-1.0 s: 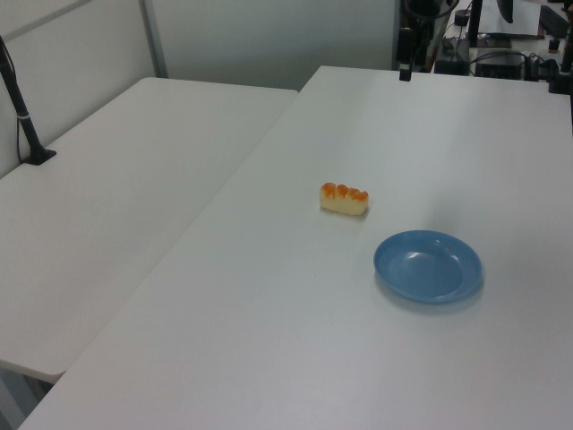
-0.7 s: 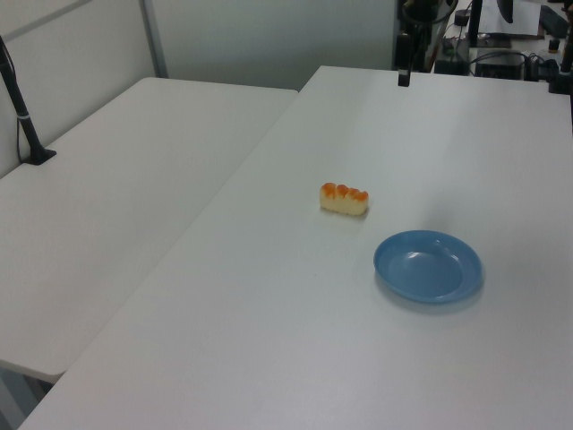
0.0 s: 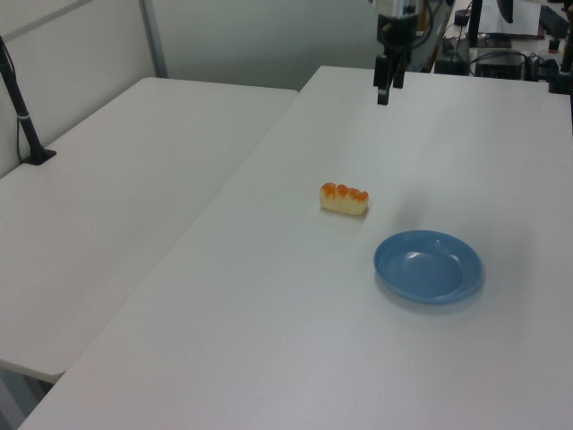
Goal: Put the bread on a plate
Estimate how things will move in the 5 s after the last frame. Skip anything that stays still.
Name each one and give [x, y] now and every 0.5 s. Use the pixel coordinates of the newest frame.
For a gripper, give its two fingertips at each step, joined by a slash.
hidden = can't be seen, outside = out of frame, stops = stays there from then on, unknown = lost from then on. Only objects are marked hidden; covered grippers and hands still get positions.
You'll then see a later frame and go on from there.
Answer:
bread loaf: [344, 199] [344, 199] [344, 199] [344, 199] [344, 198] [339, 176] [365, 170] [421, 210] [431, 273] stops
gripper: [397, 91]/[384, 107] [374, 131]/[360, 148] [365, 170]/[353, 191] [360, 192]/[346, 215] [355, 198]/[345, 212] [349, 176]/[340, 188] [370, 173]/[364, 185] [434, 201]/[436, 217] [434, 220]/[432, 250] [404, 127]/[389, 146] [417, 72]/[398, 87]

